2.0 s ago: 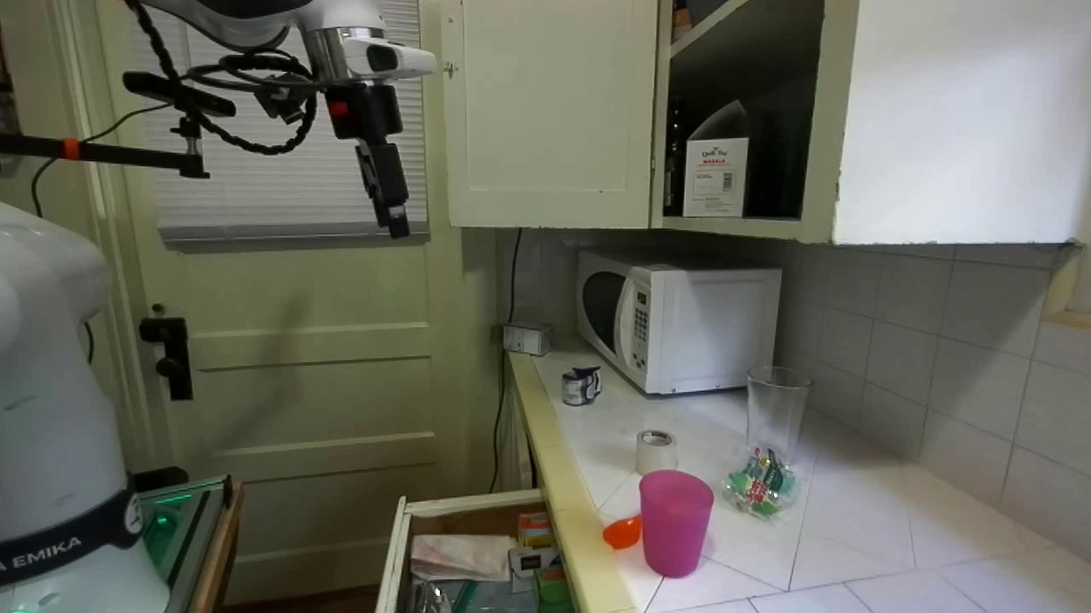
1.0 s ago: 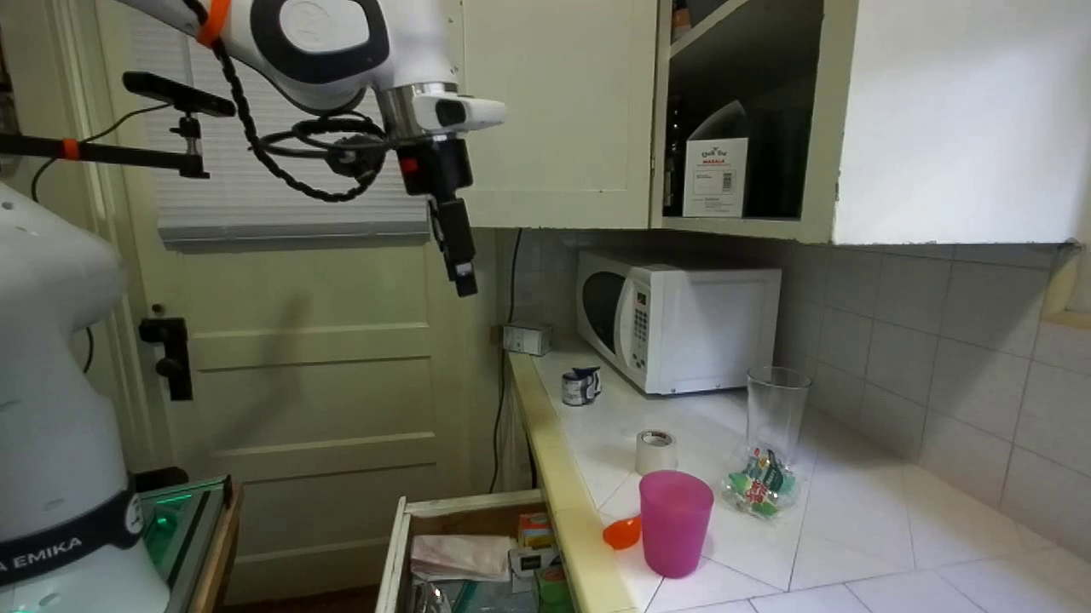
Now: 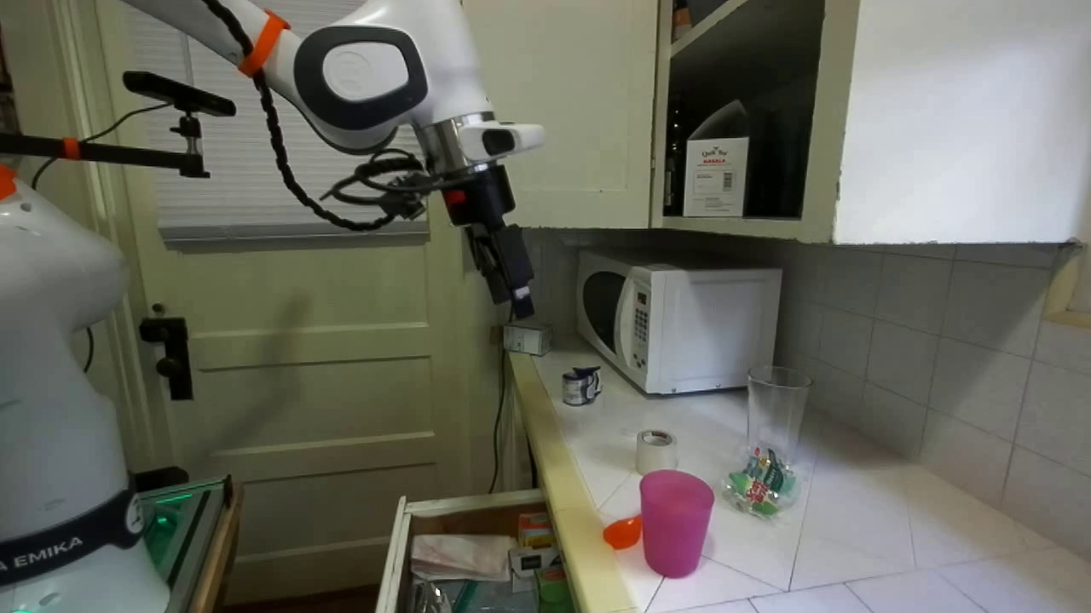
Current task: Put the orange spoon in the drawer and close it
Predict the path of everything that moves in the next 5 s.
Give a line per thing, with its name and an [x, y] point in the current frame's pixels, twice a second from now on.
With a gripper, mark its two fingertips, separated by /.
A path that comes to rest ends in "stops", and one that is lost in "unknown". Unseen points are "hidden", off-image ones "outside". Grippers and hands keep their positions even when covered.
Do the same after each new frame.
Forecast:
white tape roll: [656, 451] [656, 451] [656, 451] [656, 451] [656, 451] [655, 451] [636, 450] [595, 446] [523, 469] [479, 538] [479, 578]
gripper: [527, 318]/[503, 305] [583, 365]/[551, 341] [633, 387]/[599, 365] [653, 435]/[619, 409] [669, 447]/[634, 420] [669, 459]/[635, 431] [662, 470]/[640, 451] [625, 459]/[601, 444] [526, 480]/[515, 459] [444, 560]/[457, 528] [468, 605]/[491, 566]

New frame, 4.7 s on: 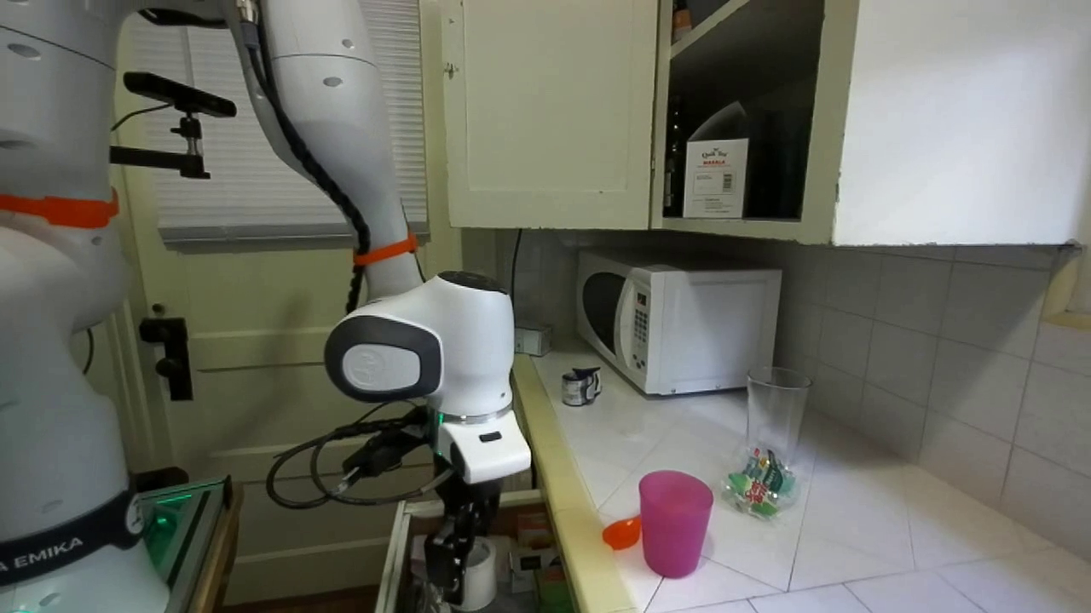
pink plastic cup: [675, 523] [675, 523] [675, 523] [675, 523] [675, 523] [675, 523] [675, 523] [676, 524] [687, 528] [725, 537] [762, 545]
gripper: [455, 596]/[476, 559] [465, 611]/[493, 561] [494, 565]/[509, 507] [494, 469]/[491, 427] [525, 386]/[506, 360] [552, 418]/[526, 388] [579, 425]/[547, 397] [650, 441]/[604, 419] [667, 482]/[616, 455] [679, 494]/[627, 465] [675, 498]/[625, 467]

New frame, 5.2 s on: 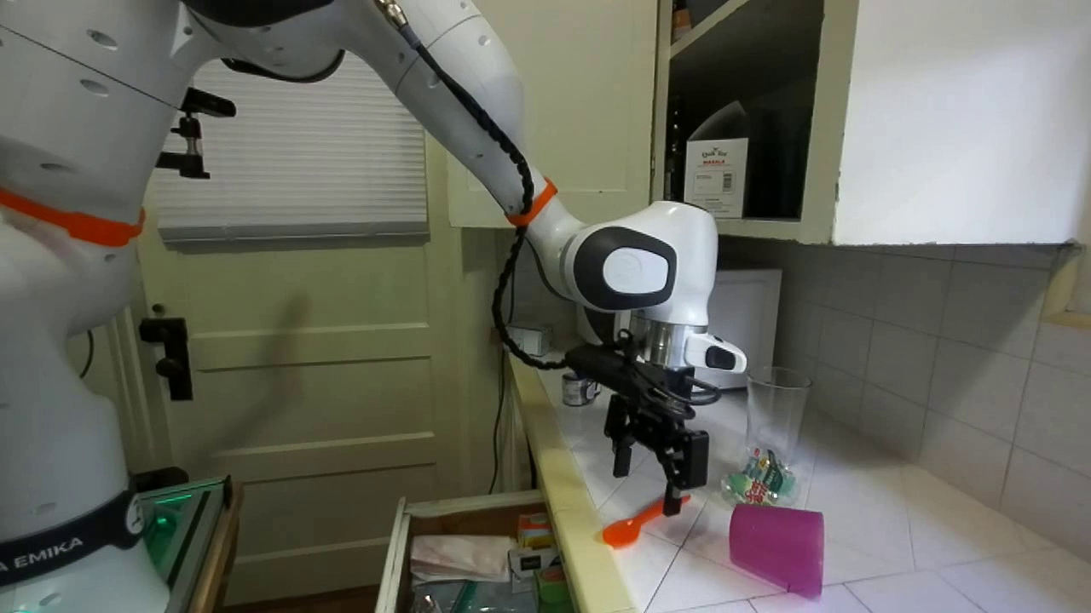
pink plastic cup: [777, 548] [779, 540] [780, 531] [781, 526] [781, 531] stops
orange spoon: [643, 523] [619, 509] [595, 496] [562, 491] [493, 521] [538, 551] [548, 564] [527, 534] [498, 505] [494, 541] [491, 578]
gripper: [671, 512]/[623, 477] [666, 528]/[635, 500] [659, 515]/[650, 507] [572, 494]/[563, 487] [515, 514]/[503, 509] [555, 539]/[540, 536] [557, 565]/[541, 562] [530, 522]/[516, 522] [482, 475]/[471, 475] [465, 485]/[453, 484] [483, 503]/[440, 493]

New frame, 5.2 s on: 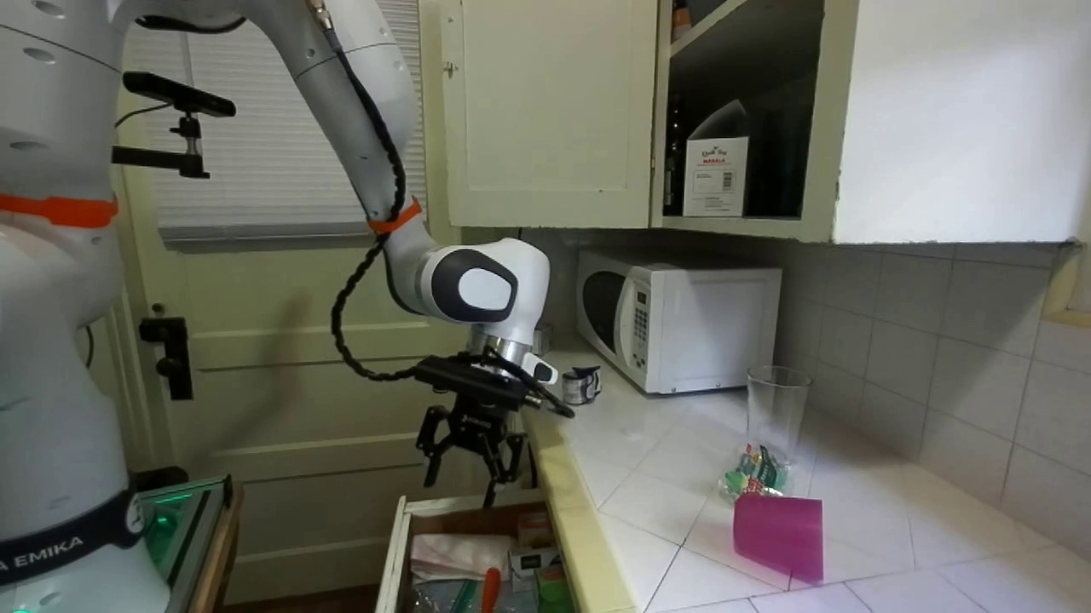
gripper: [485, 507]/[432, 488] [434, 541]/[392, 499] [392, 581]/[368, 523] [414, 548]/[405, 501] [373, 577]/[382, 534] [376, 611]/[373, 568] outside/[390, 578] [411, 602]/[387, 558] [387, 573]/[366, 524] [334, 565]/[337, 518] [353, 580]/[350, 537]

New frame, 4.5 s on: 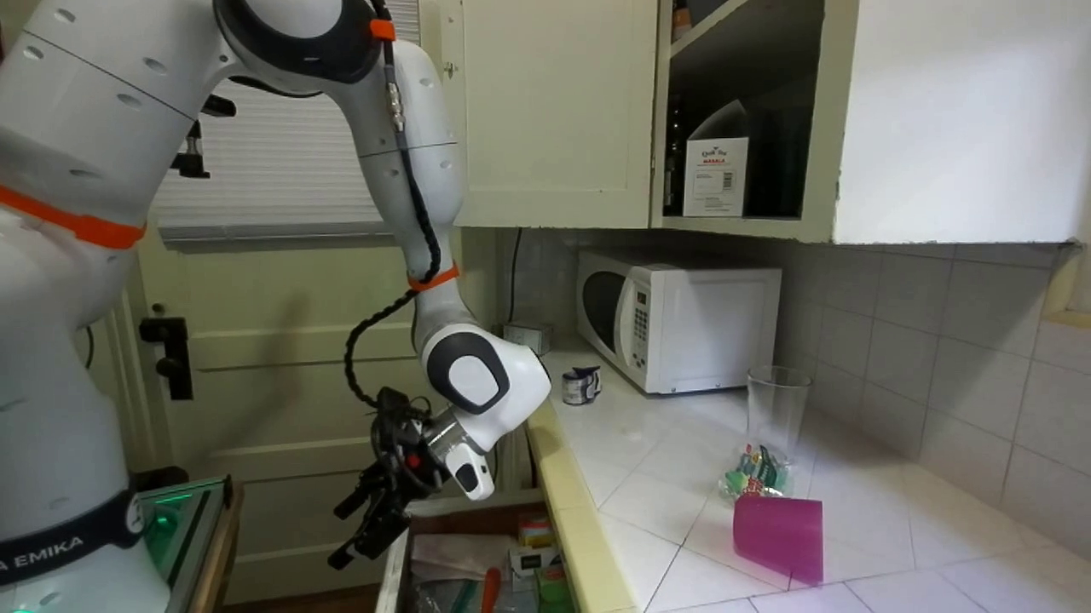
orange spoon: [489, 593] [489, 593] [489, 593] [489, 593] [489, 593] [500, 592] [534, 589] [551, 587] hidden hidden hidden
cream wooden drawer: [477, 562] [477, 562] [477, 562] [477, 562] [477, 562] [490, 561] [524, 558] [544, 557] [565, 556] [586, 555] [590, 555]
gripper: [335, 564]/[337, 518] [351, 580]/[349, 537] [360, 582]/[355, 540] [354, 593]/[353, 548] [344, 607]/[347, 560] outside/[365, 581] [435, 599]/[428, 561] [443, 605]/[439, 566] outside/[459, 584] outside/[497, 610] outside/[502, 609]

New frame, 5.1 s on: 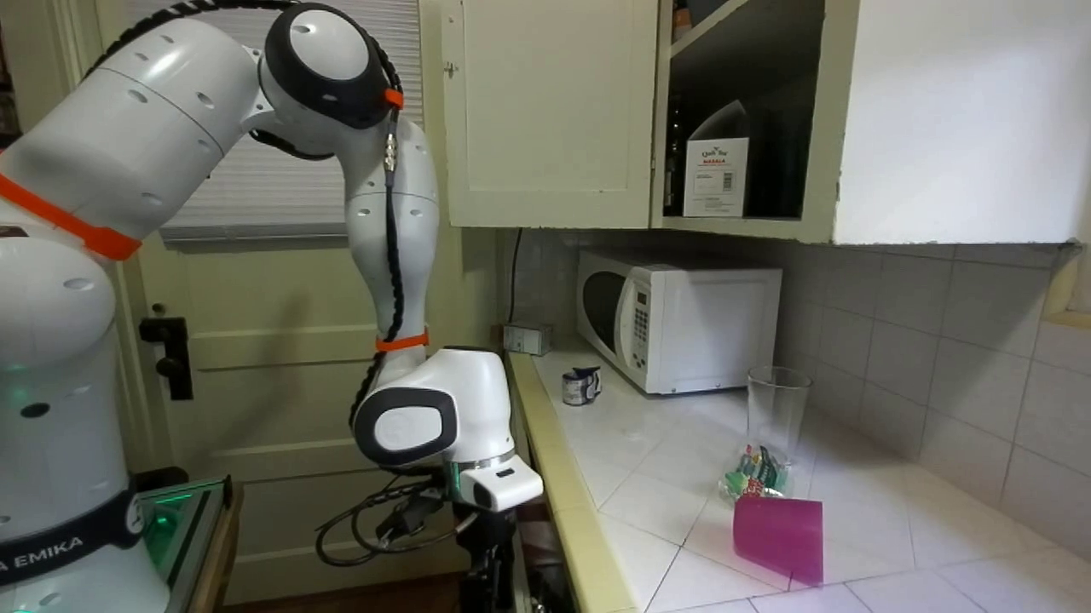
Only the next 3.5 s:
cream wooden drawer: [590, 555] [590, 555] [590, 555] [609, 554] [625, 553] stops
gripper: outside/[502, 607] outside/[486, 593] outside/[503, 586] outside/[526, 592] outside/[543, 593] outside/[485, 593] [512, 611]/[512, 566] [543, 522]/[544, 488]

